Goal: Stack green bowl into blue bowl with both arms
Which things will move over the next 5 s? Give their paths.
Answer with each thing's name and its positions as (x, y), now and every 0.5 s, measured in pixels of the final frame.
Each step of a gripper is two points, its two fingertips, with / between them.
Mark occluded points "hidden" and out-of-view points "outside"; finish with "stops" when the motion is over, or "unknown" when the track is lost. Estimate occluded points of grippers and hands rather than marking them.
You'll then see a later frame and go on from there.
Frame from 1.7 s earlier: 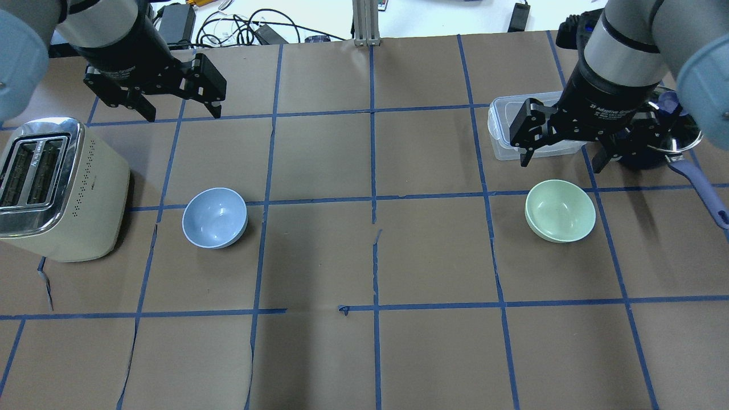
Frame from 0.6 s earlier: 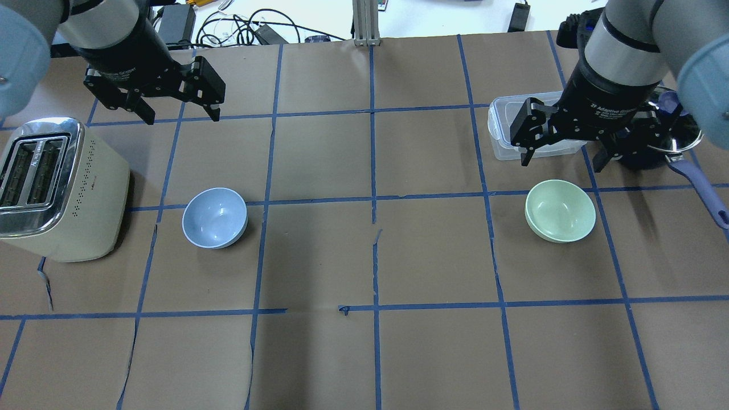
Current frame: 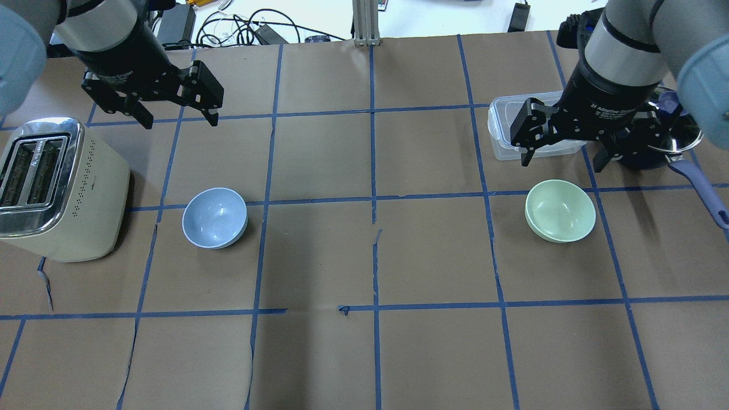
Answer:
blue bowl: (215, 219) (215, 219) (215, 219) (215, 219) (215, 219) (215, 219) (215, 219) (219, 215) (236, 196) (253, 178) (297, 169)
robot's left gripper: (150, 125)/(211, 123) (150, 125)/(211, 123) (151, 124)/(212, 123) (151, 127)/(211, 125) (149, 131)/(208, 132) (132, 174)/(181, 173) (159, 218)/(201, 216) (176, 228)/(206, 227) (194, 220)/(197, 220) (205, 192)/(207, 192) (269, 177)/(271, 176)
robot's right gripper: (526, 161)/(592, 167) (526, 161)/(592, 167) (526, 162)/(592, 167) (526, 161)/(592, 167) (526, 161)/(592, 167) (523, 166)/(587, 171) (516, 171)/(572, 172) (525, 181)/(572, 174) (521, 194)/(565, 187) (511, 202)/(553, 197) (514, 217)/(546, 214)

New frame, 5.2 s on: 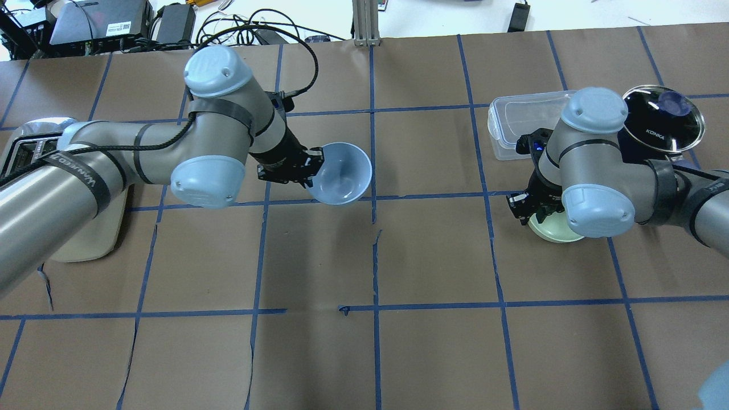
blue bowl: (338, 173) (360, 192) (377, 210) stops
green bowl: (559, 211) (573, 199) (588, 177) (557, 155) (515, 145) (453, 161) (413, 179) (386, 198) (380, 206) (376, 210) (375, 212)
robot's left gripper: (309, 184)/(311, 183) (341, 202)/(344, 202) (348, 218)/(350, 217) (333, 205)/(353, 199) (250, 156)/(295, 146) (179, 133)/(234, 127) (175, 135)/(232, 129) (176, 138)/(233, 132) stops
robot's right gripper: (523, 220)/(539, 218) (536, 211)/(538, 211) (551, 181)/(553, 181) (543, 152)/(545, 152) (473, 143)/(475, 143) (413, 160)/(415, 160) (372, 178)/(374, 178) (354, 195)/(356, 195) (350, 205)/(352, 205) (336, 191)/(360, 196) (366, 139)/(410, 147)

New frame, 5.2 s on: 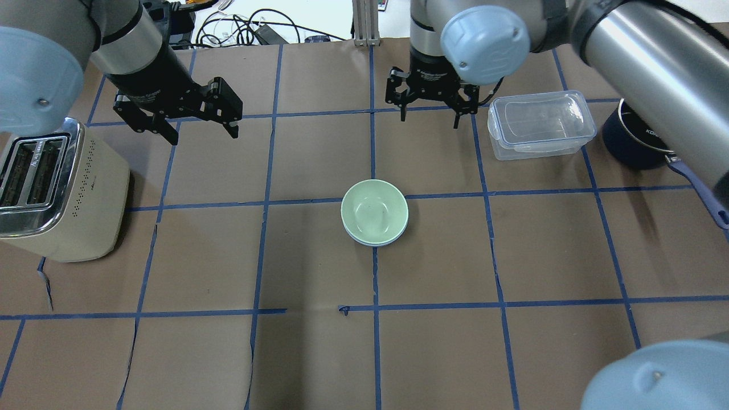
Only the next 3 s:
robot's right gripper: (408, 118)/(455, 125) (480, 118)/(534, 125) (494, 128)/(551, 130) (501, 146)/(560, 143) (507, 151)/(568, 146) stops

